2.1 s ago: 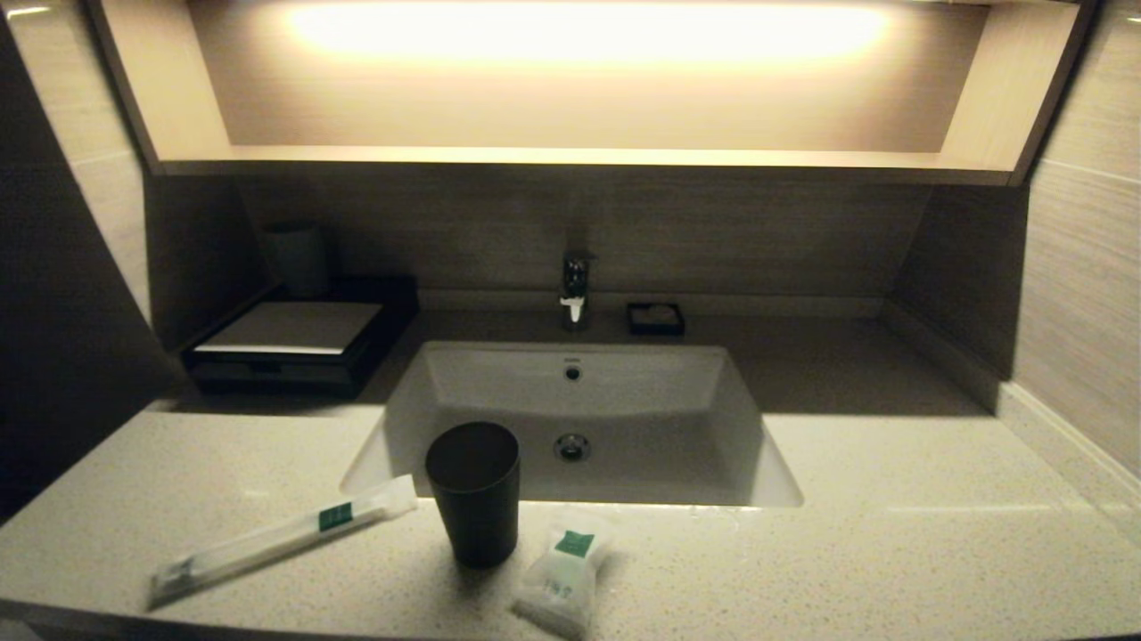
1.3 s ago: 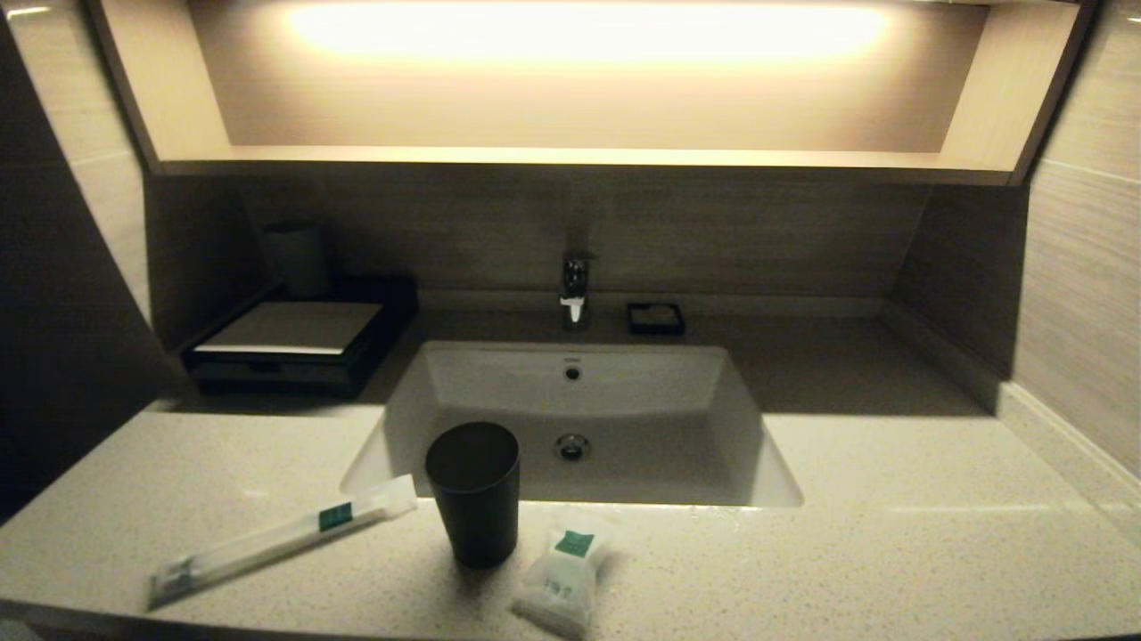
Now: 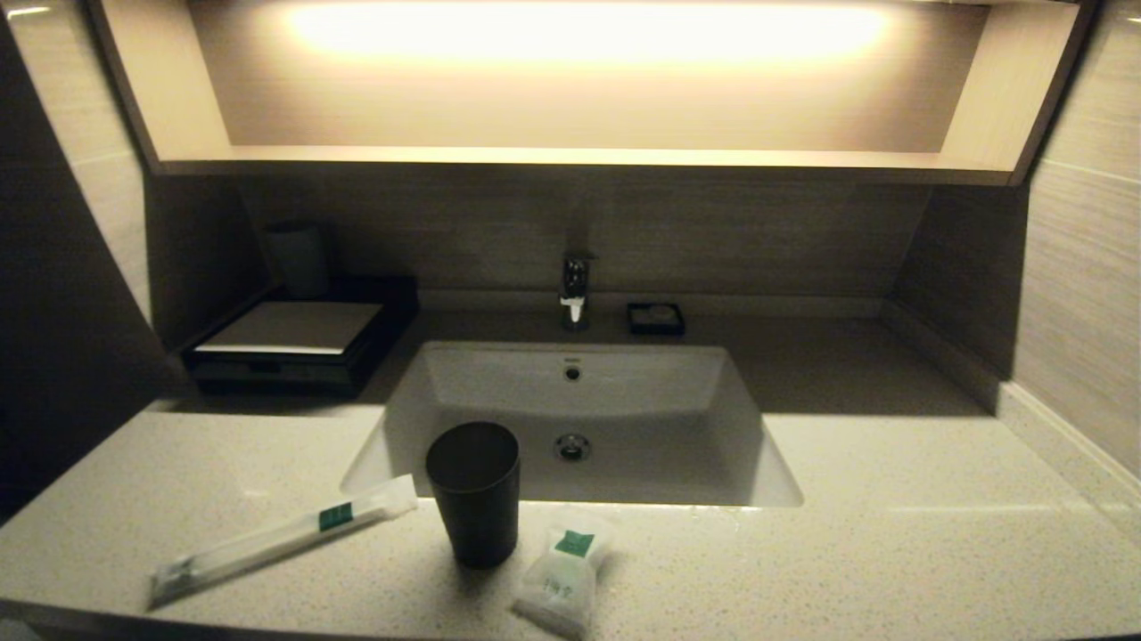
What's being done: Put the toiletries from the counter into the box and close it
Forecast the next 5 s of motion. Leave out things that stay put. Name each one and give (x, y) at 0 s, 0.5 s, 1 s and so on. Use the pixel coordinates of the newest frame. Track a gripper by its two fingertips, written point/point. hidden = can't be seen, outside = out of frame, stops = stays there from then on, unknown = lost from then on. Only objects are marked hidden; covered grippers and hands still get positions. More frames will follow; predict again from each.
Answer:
robot's left gripper: outside outside outside outside outside outside outside (3, 491)/(7, 491) (31, 489)/(36, 489) (54, 479)/(58, 479) (73, 472)/(77, 472)

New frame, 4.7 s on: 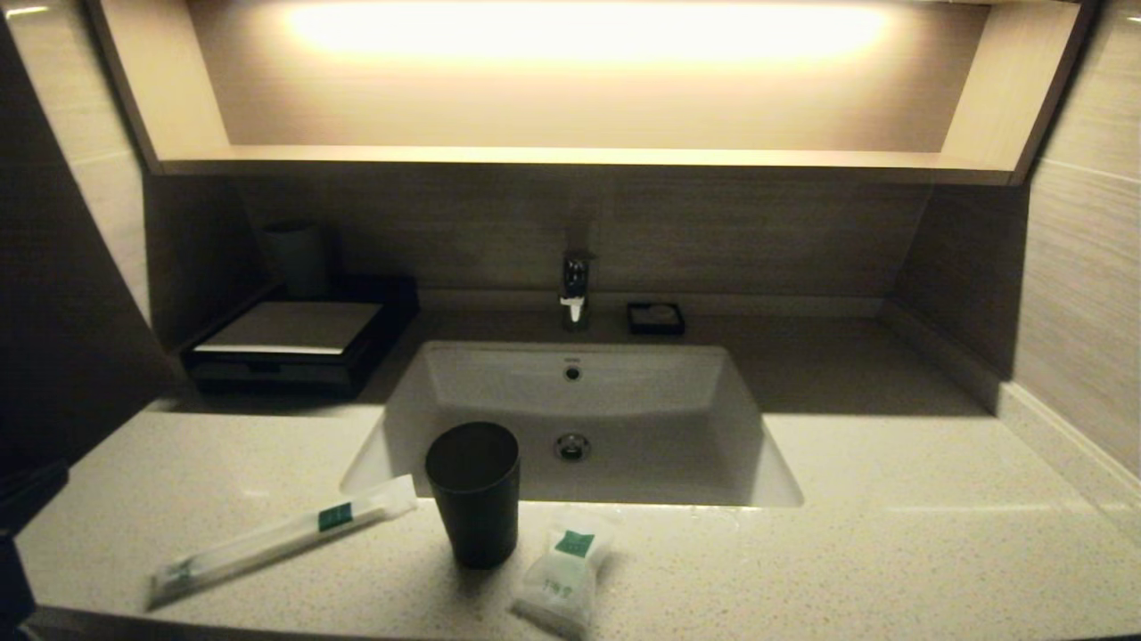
robot's left gripper: (62, 471)/(66, 472) (83, 465)/(87, 465) (100, 462)/(104, 462) (108, 461)/(111, 462) (111, 447)/(114, 447) (122, 404)/(126, 404) (150, 372)/(154, 372) (175, 358)/(178, 358) (171, 354)/(174, 354) stops

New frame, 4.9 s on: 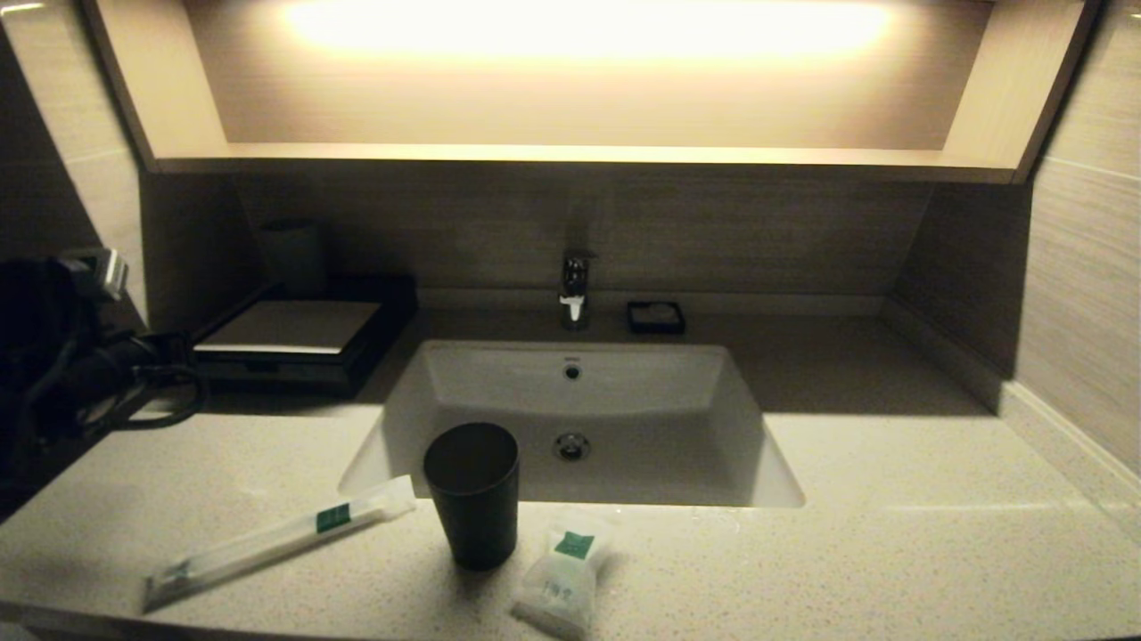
robot's left gripper: (163, 350)/(165, 350) (184, 341)/(187, 341) (206, 355)/(208, 355) (226, 367)/(229, 367) (235, 374)/(237, 374) (243, 375)/(245, 374) (248, 378)/(250, 378) (254, 374)/(256, 374) (257, 375)/(259, 375) stops

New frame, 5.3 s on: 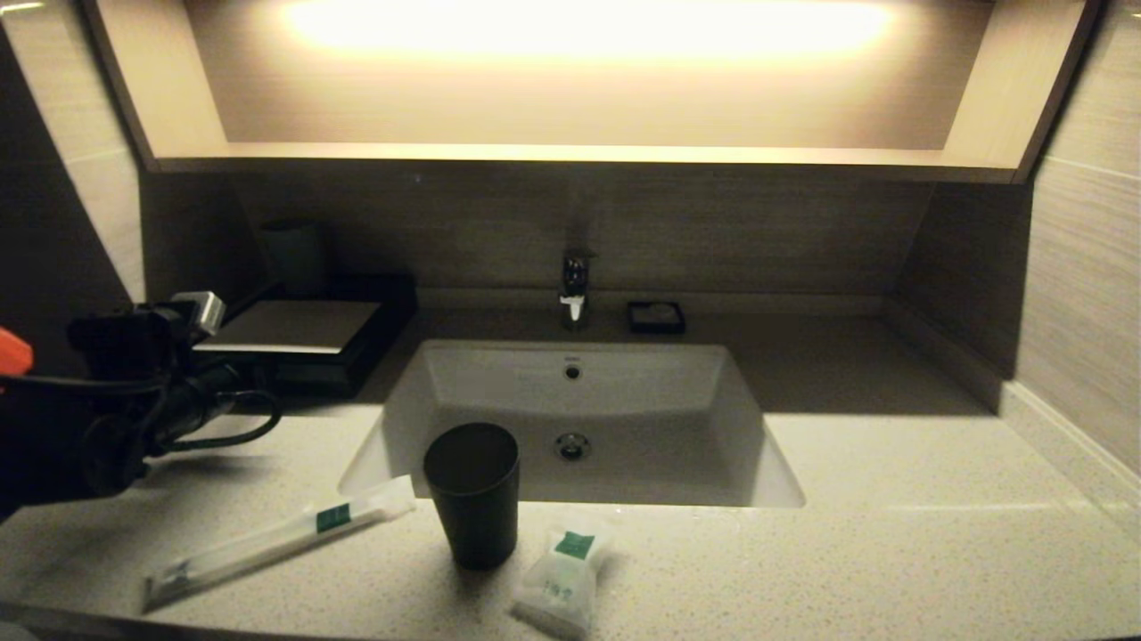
black amenity box drawer: (291, 353) (291, 353) (291, 353) (289, 354) (284, 359) (279, 364) (272, 373) (263, 380) (258, 386) (251, 394) (246, 399)
robot's left gripper: (265, 369)/(267, 369) (267, 368)/(269, 368) (270, 371)/(272, 371) (269, 377)/(271, 377) (265, 387)/(267, 387) (260, 396)/(262, 396) (253, 402)/(255, 402) (246, 415)/(248, 415) (237, 419)/(239, 419) (228, 425)/(231, 425) (215, 437)/(217, 437)

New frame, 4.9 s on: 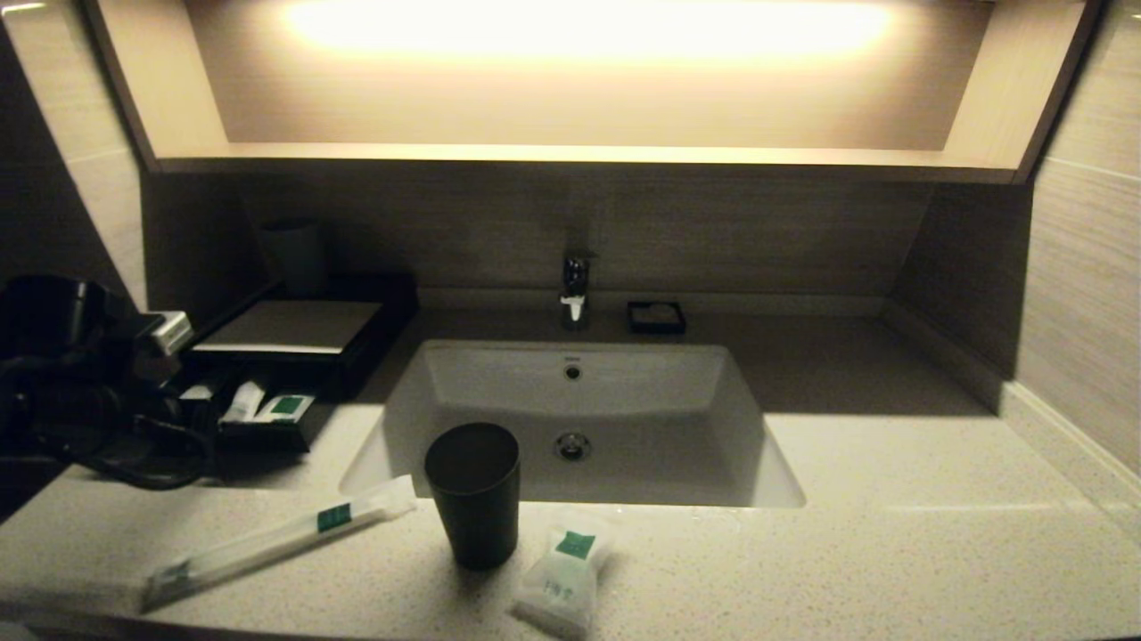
robot's left gripper: (216, 436)/(219, 436) (197, 430)/(200, 430) (192, 412)/(195, 412) (210, 391)/(213, 392) (255, 439)/(256, 441) (220, 461)/(221, 463) (241, 462)/(242, 464) (241, 521)/(241, 524) (250, 539)/(251, 542) (280, 509)/(282, 535) (285, 497)/(288, 564)

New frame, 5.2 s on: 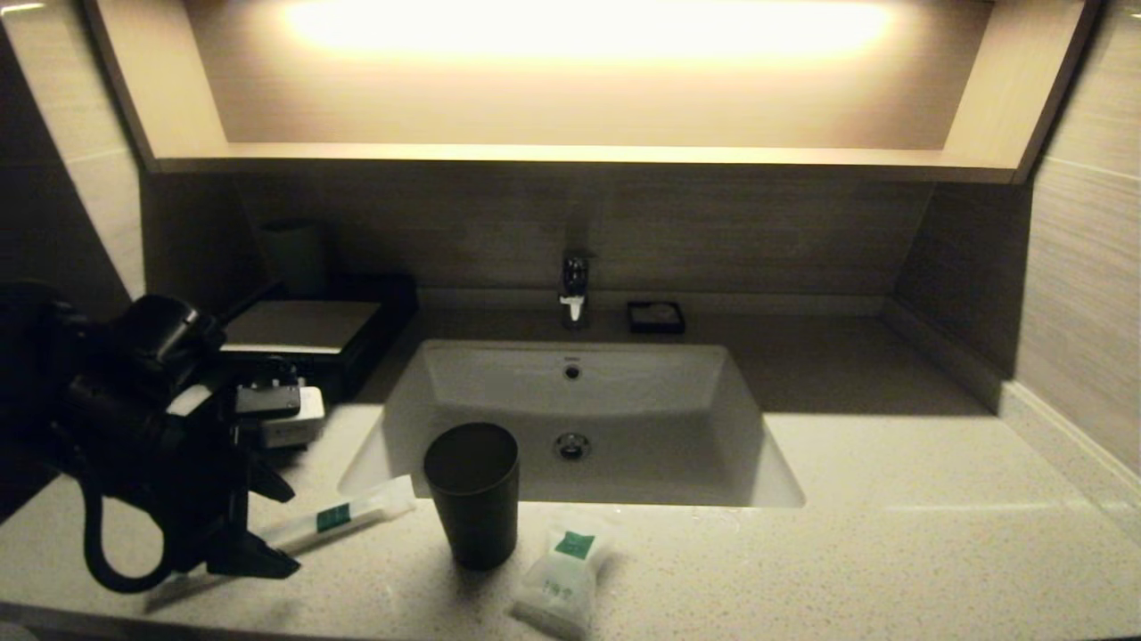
long white toothbrush packet: (282, 538) (282, 538) (282, 538) (282, 538) (282, 538) (281, 537) (280, 532) (269, 516) (226, 454) (182, 392) (155, 372)
robot's left gripper: (287, 498)/(290, 573) (296, 490)/(300, 573) (305, 482)/(310, 567) (305, 480)/(310, 565) (304, 484)/(309, 569) (303, 504)/(306, 556) (300, 535)/(301, 539) (298, 518)/(299, 522) (266, 443)/(269, 445) (210, 371)/(215, 372) (163, 354)/(168, 354)

